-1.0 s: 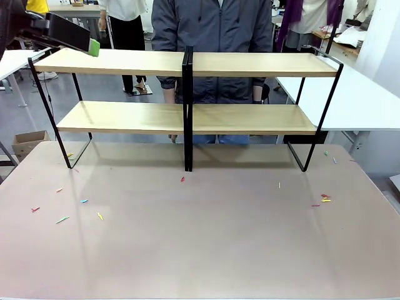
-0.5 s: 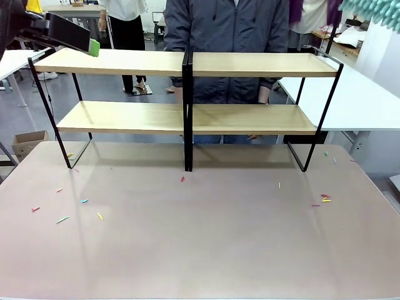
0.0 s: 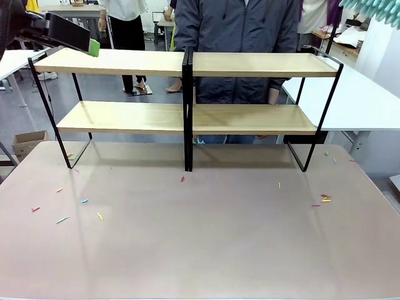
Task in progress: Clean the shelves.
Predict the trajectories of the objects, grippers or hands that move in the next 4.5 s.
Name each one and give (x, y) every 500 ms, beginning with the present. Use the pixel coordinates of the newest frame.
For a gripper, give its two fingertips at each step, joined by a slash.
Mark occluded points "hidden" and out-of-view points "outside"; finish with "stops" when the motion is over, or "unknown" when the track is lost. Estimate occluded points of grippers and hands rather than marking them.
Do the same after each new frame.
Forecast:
turquoise microfiber duster: (383, 6) (383, 6) (376, 21) (343, 96) (310, 172) (299, 202) (300, 217) (299, 238) stops
robot's left gripper: (97, 50)/(57, 40) (97, 50)/(57, 40) (98, 53)/(58, 44) (66, 102)/(56, 114) (28, 135)/(47, 161) (22, 124)/(40, 148) stops
robot's right gripper: outside outside outside outside (354, 205)/(356, 208) (356, 211)/(359, 213) (366, 195)/(378, 203) outside (379, 158)/(394, 118) (363, 157)/(378, 117)

